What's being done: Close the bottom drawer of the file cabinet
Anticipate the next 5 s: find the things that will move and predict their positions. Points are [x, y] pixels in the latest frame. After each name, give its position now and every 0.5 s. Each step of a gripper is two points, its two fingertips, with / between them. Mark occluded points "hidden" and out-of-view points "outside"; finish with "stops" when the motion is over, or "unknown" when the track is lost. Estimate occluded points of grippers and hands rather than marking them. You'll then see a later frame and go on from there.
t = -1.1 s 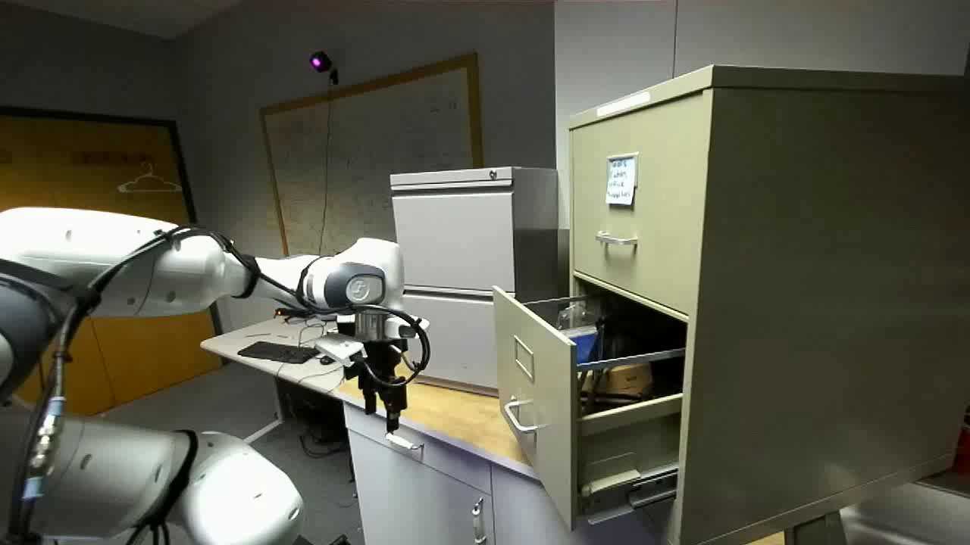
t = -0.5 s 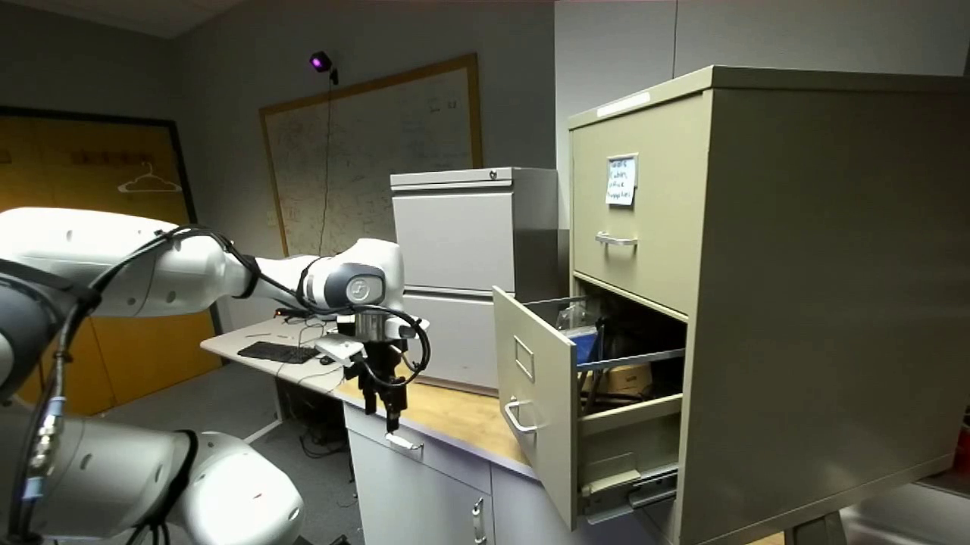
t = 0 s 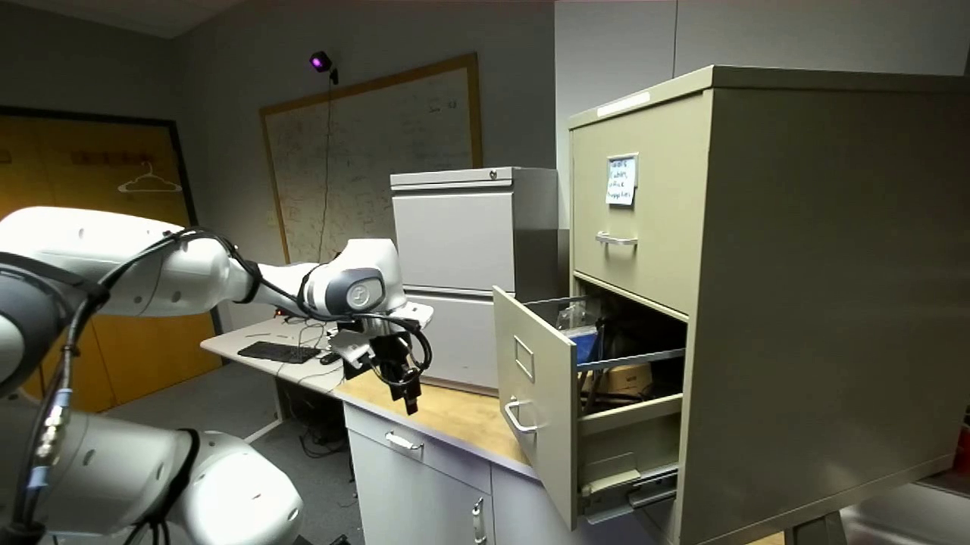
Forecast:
beige file cabinet drawer: [584, 397] [584, 397] [585, 396] [595, 394] [606, 390] [613, 387] [618, 385] [621, 384] [624, 382] stops
gripper: [413, 413]/[399, 399] [455, 374]/[452, 370] [503, 362]/[502, 361] [522, 360]/[521, 359] [548, 362]/[548, 361] [569, 396]/[569, 395] [572, 432]/[573, 431] [566, 388]/[566, 387] [548, 357]/[549, 356] [572, 364]/[572, 363] [585, 374]/[585, 374]

